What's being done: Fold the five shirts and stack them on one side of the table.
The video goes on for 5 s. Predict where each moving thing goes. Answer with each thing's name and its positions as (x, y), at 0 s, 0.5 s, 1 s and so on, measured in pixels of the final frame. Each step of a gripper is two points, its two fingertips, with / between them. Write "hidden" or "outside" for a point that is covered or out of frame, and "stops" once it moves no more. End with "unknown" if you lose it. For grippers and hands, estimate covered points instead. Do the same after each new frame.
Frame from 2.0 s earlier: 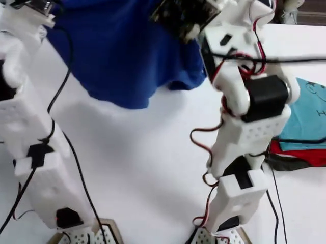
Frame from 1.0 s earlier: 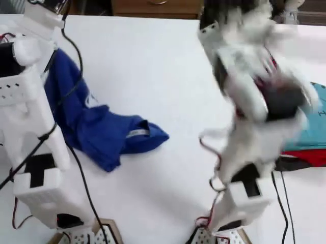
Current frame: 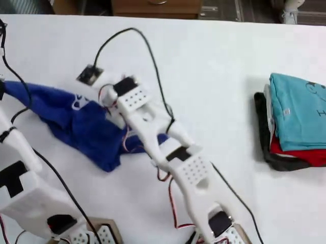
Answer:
right gripper: (111, 117)/(124, 107) (110, 125)/(118, 119) (110, 120)/(115, 117) (106, 112)/(113, 107) (107, 123)/(118, 113) (107, 128)/(118, 118) (109, 128)/(115, 123) (110, 123)/(114, 120) (109, 115)/(113, 112) (107, 110)/(112, 106) (105, 115)/(113, 107)

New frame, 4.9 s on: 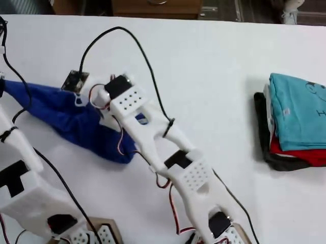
right gripper: (105, 116)/(114, 107) (104, 111)/(110, 106) (103, 108)/(107, 104) (103, 111)/(108, 104) (105, 112)/(111, 104) (113, 107)/(118, 103) (116, 111)/(120, 107) (115, 121)/(121, 115) (114, 122)/(120, 116) (113, 117)/(118, 113) (111, 123)/(116, 118)

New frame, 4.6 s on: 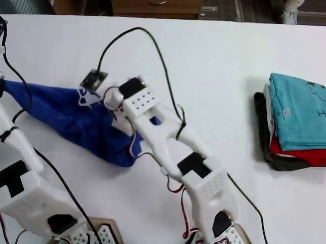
blue shirt with white print: (93, 121) (93, 123) (93, 125) (93, 125) (92, 125) (92, 125) (92, 125) (93, 126) (93, 124) (106, 107) (118, 101)
left gripper: (4, 80)/(6, 83) (4, 80)/(6, 83) (4, 80)/(6, 83) (4, 80)/(6, 83) (4, 80)/(6, 83) (4, 80)/(6, 83) (5, 80)/(7, 82) (6, 79)/(8, 82) (6, 79)/(8, 82) (16, 76)/(18, 78) (26, 80)/(28, 83)
right gripper: (113, 116)/(117, 113) (110, 125)/(116, 119) (107, 134)/(114, 126) (103, 137)/(111, 128) (99, 137)/(106, 129) (99, 136)/(107, 128) (99, 136)/(106, 128) (99, 139)/(105, 132) (106, 128)/(109, 125) (143, 91)/(146, 89) (162, 88)/(166, 85)

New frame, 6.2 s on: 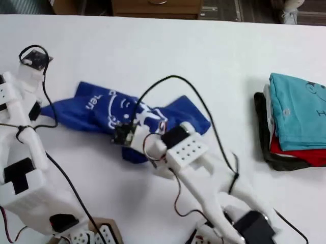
blue shirt with white print: (130, 117) (130, 117) (130, 115) (131, 108) stops
right gripper: (148, 157)/(154, 149) (143, 160)/(148, 153) (142, 151)/(146, 146) (153, 113)/(157, 108) (132, 127)/(138, 116) (127, 131)/(133, 120) (129, 126)/(132, 120) (130, 114)/(133, 109) (128, 113)/(132, 107) (126, 123)/(131, 113) (126, 127)/(130, 118)

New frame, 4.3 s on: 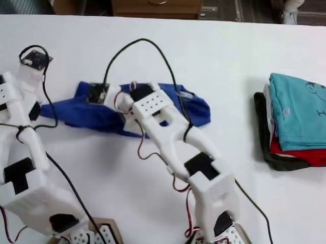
blue shirt with white print: (132, 108) (132, 108) (132, 107) (132, 103) (131, 103) (132, 104) (132, 104) (132, 104) (132, 104) (130, 104) (128, 103)
left gripper: (39, 106)/(41, 109) (39, 106)/(41, 109) (39, 106)/(41, 109) (39, 106)/(41, 108) (39, 105)/(41, 108) (39, 105)/(41, 108) (39, 105)/(41, 107) (39, 105)/(41, 107) (39, 105)/(41, 107) (41, 94)/(43, 97) (43, 82)/(45, 84)
right gripper: (126, 122)/(130, 112) (126, 124)/(131, 115) (126, 127)/(130, 120) (131, 109)/(134, 106) (128, 103)/(133, 97) (128, 104)/(133, 98) (132, 99)/(135, 95) (134, 98)/(139, 93) (130, 102)/(136, 96) (134, 98)/(141, 91) (140, 92)/(148, 84)

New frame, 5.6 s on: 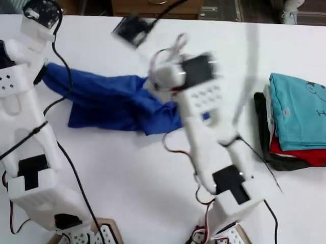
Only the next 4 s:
blue shirt with white print: (125, 102) (124, 104) (124, 104) (124, 103) (125, 98) (127, 90) (132, 94) (136, 123) (162, 125)
left gripper: (45, 66)/(47, 69) (42, 70)/(45, 72) (43, 70)/(46, 72) (42, 70)/(45, 72) (38, 64)/(40, 66) (30, 55)/(33, 56) (22, 59)/(25, 60) (4, 78)/(6, 79) (29, 68)/(32, 69)
right gripper: (148, 84)/(156, 75) (136, 115)/(143, 103) (137, 109)/(144, 99) (138, 94)/(142, 90) (148, 67)/(151, 65) (178, 37)/(182, 34) (211, 28)/(215, 25) (242, 54)/(247, 52) (261, 58)/(265, 55)

